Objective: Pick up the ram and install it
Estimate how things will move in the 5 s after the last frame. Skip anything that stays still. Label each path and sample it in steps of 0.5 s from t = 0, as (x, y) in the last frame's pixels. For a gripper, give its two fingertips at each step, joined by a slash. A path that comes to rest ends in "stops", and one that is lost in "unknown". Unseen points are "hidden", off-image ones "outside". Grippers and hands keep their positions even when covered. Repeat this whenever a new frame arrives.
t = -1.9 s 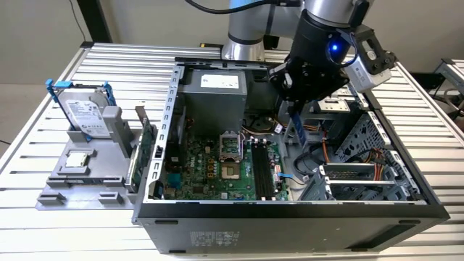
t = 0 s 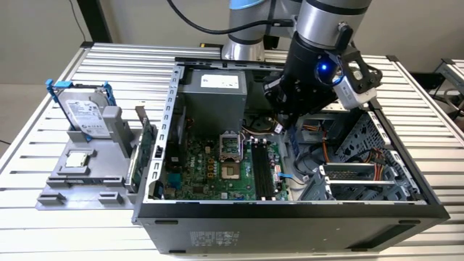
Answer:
blue RAM stick: (292, 137) (290, 139) (289, 142) (287, 144) (285, 147) (284, 149) (282, 151) (281, 153) (279, 156) (278, 158) (277, 160)
gripper: (288, 126)/(288, 126) (285, 129)/(285, 129) (284, 131)/(284, 131) (284, 131)/(284, 131) (283, 134)/(283, 134) (282, 137)/(282, 137) (281, 139)/(281, 139) (279, 142)/(279, 142) (278, 145)/(278, 145) (277, 149)/(277, 149) (275, 151)/(275, 151)

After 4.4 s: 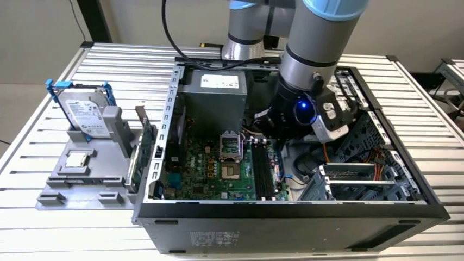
blue RAM stick: (278, 158) (277, 160) (276, 161) (275, 163) (274, 164) (273, 165) stops
gripper: (277, 148)/(277, 148) (276, 150)/(276, 150) (274, 152)/(274, 152) (273, 154)/(273, 154) (272, 156)/(272, 156) (270, 157)/(270, 157) stops

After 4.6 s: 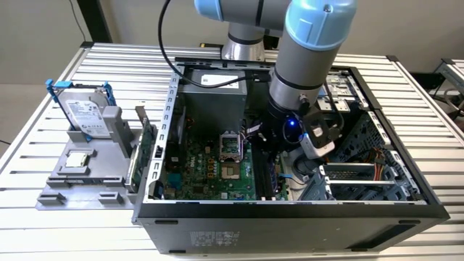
gripper: (270, 159)/(270, 159) (269, 159)/(269, 159) (269, 159)/(269, 159) (269, 160)/(269, 160) (269, 161)/(269, 161) (269, 162)/(269, 162) (289, 159)/(251, 158) (290, 156)/(251, 155) (293, 150)/(253, 149) (294, 147)/(254, 146) (273, 150)/(273, 150)

